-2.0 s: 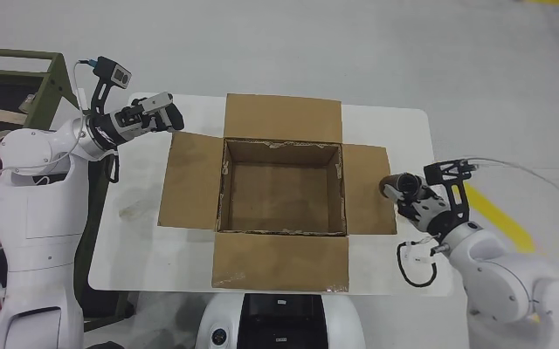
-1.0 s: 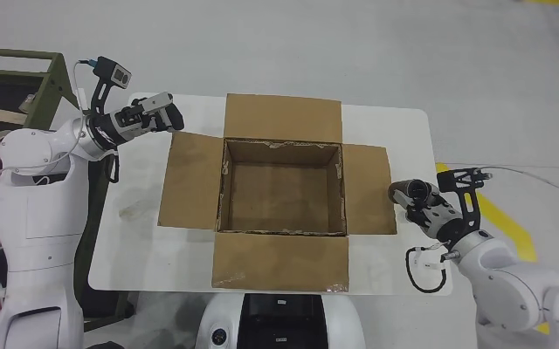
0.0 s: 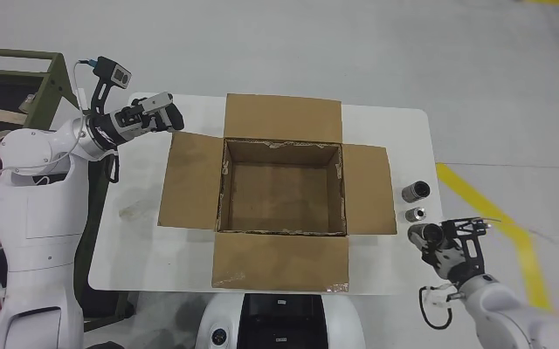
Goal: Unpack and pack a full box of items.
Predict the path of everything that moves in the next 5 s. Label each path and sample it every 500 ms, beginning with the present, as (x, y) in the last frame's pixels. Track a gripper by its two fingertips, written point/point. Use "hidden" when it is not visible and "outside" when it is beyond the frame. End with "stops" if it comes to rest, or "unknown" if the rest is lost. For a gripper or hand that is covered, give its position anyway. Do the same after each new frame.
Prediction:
large metal sleeve: (425, 235) (418, 237) (420, 236) (420, 234) (420, 233) (420, 233) (420, 233) (423, 233) (427, 233) (428, 217) (420, 202)
robot's right gripper: (412, 234)/(432, 231) (406, 236)/(424, 235) (410, 234)/(428, 235) (409, 231)/(427, 232) (400, 231)/(439, 235) (413, 237)/(463, 243) (404, 232)/(452, 238) (407, 227)/(436, 230) (418, 228)/(436, 229) (430, 219)/(450, 220) (409, 197)/(431, 195)

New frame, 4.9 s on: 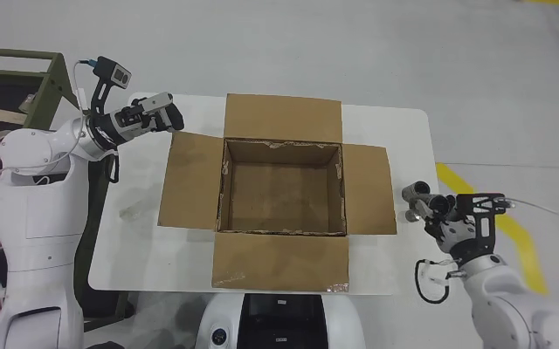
large metal sleeve: (429, 205) (383, 191) (348, 196) (348, 196) (328, 197) (294, 192) (266, 185) (256, 188) (252, 191) stops
robot's right gripper: (418, 200)/(439, 199) (372, 190)/(392, 183) (335, 198)/(354, 187) (336, 198)/(355, 187) (326, 199)/(344, 188) (283, 195)/(299, 181) (252, 185)/(266, 170) (244, 189)/(257, 176) (241, 194)/(253, 181) (237, 200)/(258, 178) (236, 195)/(262, 167)

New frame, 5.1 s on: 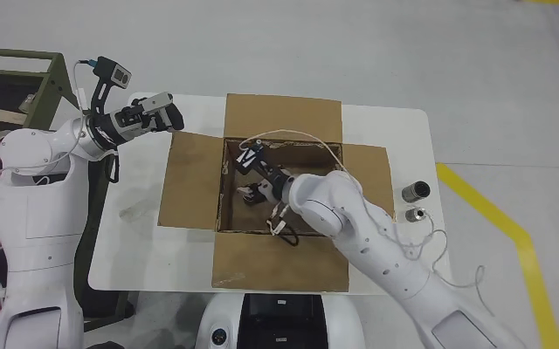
robot's right gripper: (237, 193)/(263, 165) (258, 196)/(292, 160) (299, 195)/(344, 164) (349, 199)/(401, 181) (381, 205)/(433, 197) (386, 202)/(430, 196) (379, 207)/(432, 199) (399, 211)/(450, 210) (404, 213)/(448, 214) (401, 216)/(438, 219) (401, 212)/(430, 215)

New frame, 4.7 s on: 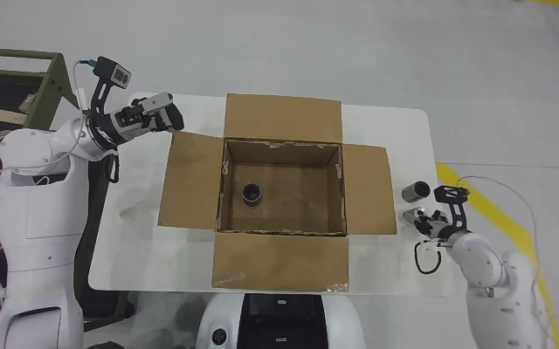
small silver bushing: (416, 215) (420, 212) (424, 209) (428, 207) (422, 185) (380, 171) (341, 170) (314, 175) (287, 180) (280, 184) (279, 187)
robot's right gripper: (401, 214)/(436, 217) (403, 211)/(425, 214) (410, 211)/(420, 212) (421, 205)/(432, 205) (424, 183)/(436, 182) (361, 167)/(373, 163) (315, 173)/(326, 167) (285, 181)/(294, 174) (275, 183)/(284, 177) (272, 186)/(280, 179) (270, 190)/(281, 182)

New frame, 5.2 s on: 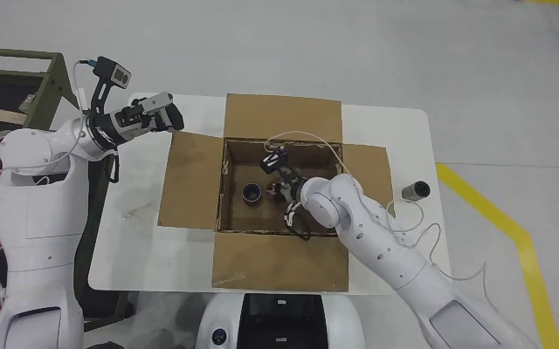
robot's right gripper: (265, 195)/(288, 177) (263, 190)/(291, 168) (274, 185)/(308, 160) (322, 168)/(362, 152) (376, 167)/(418, 162) (406, 169)/(448, 169) (412, 176)/(450, 180) (408, 183)/(445, 188) (403, 183)/(438, 189) (408, 183)/(425, 186) (409, 181)/(427, 183)

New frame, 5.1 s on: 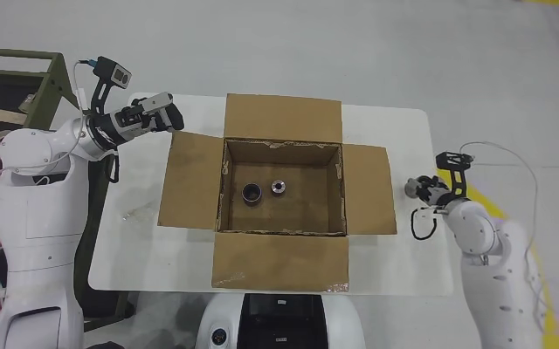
large metal sleeve: (418, 187) (425, 179) (424, 157) (383, 151) (343, 155) (313, 168) (303, 175) (304, 177) (304, 180) (303, 184) (301, 185)
robot's right gripper: (409, 180)/(427, 182) (416, 171)/(435, 173) (414, 150)/(435, 150) (377, 144)/(399, 138) (327, 153)/(348, 142) (294, 168)/(313, 155) (288, 176)/(307, 163) (289, 178)/(307, 167) (290, 180)/(308, 170) (290, 183)/(306, 174) (287, 185)/(303, 176)

